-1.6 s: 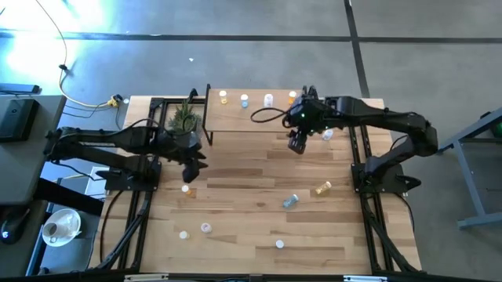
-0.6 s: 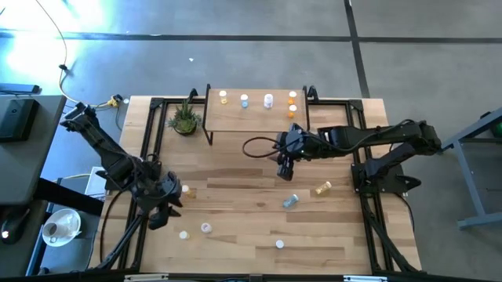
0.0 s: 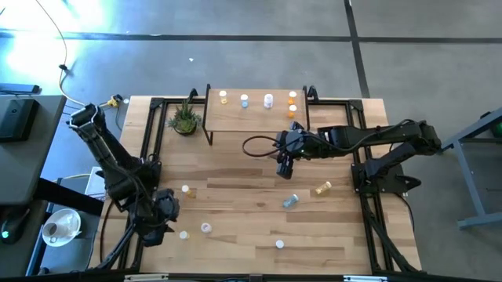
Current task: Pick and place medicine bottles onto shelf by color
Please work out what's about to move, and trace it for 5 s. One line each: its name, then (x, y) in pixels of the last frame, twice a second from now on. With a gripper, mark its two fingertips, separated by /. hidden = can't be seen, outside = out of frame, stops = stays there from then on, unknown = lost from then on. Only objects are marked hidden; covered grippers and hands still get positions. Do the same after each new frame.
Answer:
yellow pill bottle with white cap: (184, 235) (184, 235) (184, 235) (184, 235) (184, 235) (186, 234) (191, 230) (202, 204) (209, 168) (214, 129) (218, 105)
robot's left gripper: (176, 223)/(174, 231) (180, 227)/(178, 236) (183, 231)/(181, 240) (185, 232)/(183, 241) (187, 232)/(185, 242) (189, 231)/(188, 238) (194, 226)/(193, 233) (204, 201)/(204, 207) (212, 152)/(213, 158) (216, 118)/(218, 124) (221, 100)/(222, 105)

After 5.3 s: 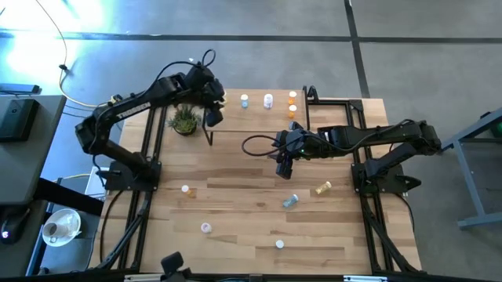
robot's left gripper: (221, 101)/(223, 107) (223, 104)/(225, 109) (222, 105)/(224, 110) (223, 106)/(224, 110) (222, 104)/(225, 111) (222, 97)/(225, 106) (213, 95)/(217, 103) (210, 112)/(214, 120) (220, 138)/(221, 147) (225, 160)/(224, 170) (225, 165)/(224, 175)
robot's right gripper: (269, 155)/(272, 146) (269, 155)/(272, 146) (269, 155)/(272, 146) (269, 155)/(272, 146) (269, 155)/(272, 146) (271, 151)/(274, 142) (284, 129)/(288, 120) (304, 122)/(311, 113) (316, 126)/(323, 119) (325, 132)/(333, 127) (329, 126)/(340, 123)

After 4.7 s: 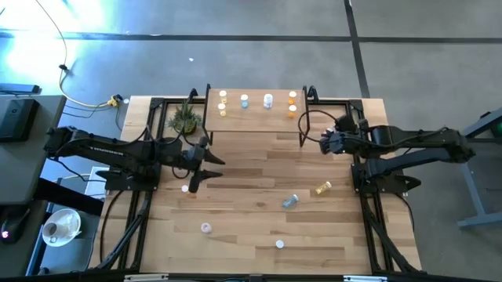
robot's right gripper: (326, 130)/(335, 126) (330, 126)/(342, 123) (329, 130)/(341, 128) (329, 126)/(340, 125) (327, 129)/(338, 129) (325, 129)/(336, 129) (325, 133)/(335, 133) (327, 133)/(332, 133) (331, 128)/(336, 128) (335, 110)/(341, 110) (332, 93)/(338, 92)

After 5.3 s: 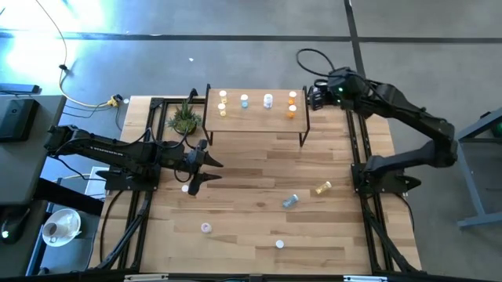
robot's right gripper: (319, 89)/(325, 87) (292, 99)/(297, 96) (272, 109)/(276, 105) (267, 115)/(271, 111) (267, 115)/(271, 111) (267, 114)/(273, 109) (266, 113)/(273, 106) (272, 117)/(278, 108) (291, 140)/(297, 130) (300, 165)/(306, 156) (300, 178)/(305, 168)

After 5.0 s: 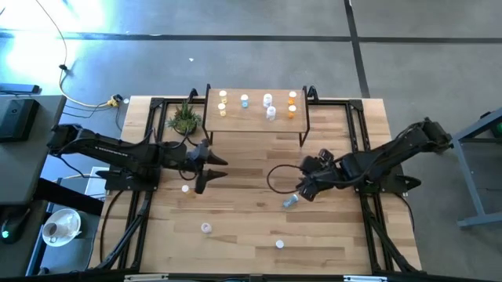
robot's left gripper: (228, 165)/(228, 174) (251, 175)/(250, 185) (260, 209)/(256, 220) (270, 230)/(265, 240) (276, 234)/(272, 244) (279, 239)/(274, 248) (282, 237)/(277, 247) (282, 239)/(277, 249) stops
robot's right gripper: (300, 178)/(305, 168) (300, 157)/(308, 149) (307, 147)/(315, 139) stops

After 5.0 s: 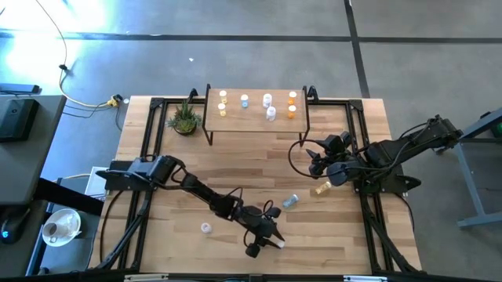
blue pill bottle with white cap: (281, 244) (284, 233) (282, 207) (258, 161) (245, 121) (244, 109) stops
robot's left gripper: (283, 243)/(281, 248) (287, 233)/(284, 239) (287, 207)/(285, 213) (256, 154)/(257, 160) (245, 114)/(247, 119) (243, 105)/(246, 110) (249, 110)/(251, 114) (246, 108)/(248, 113) stops

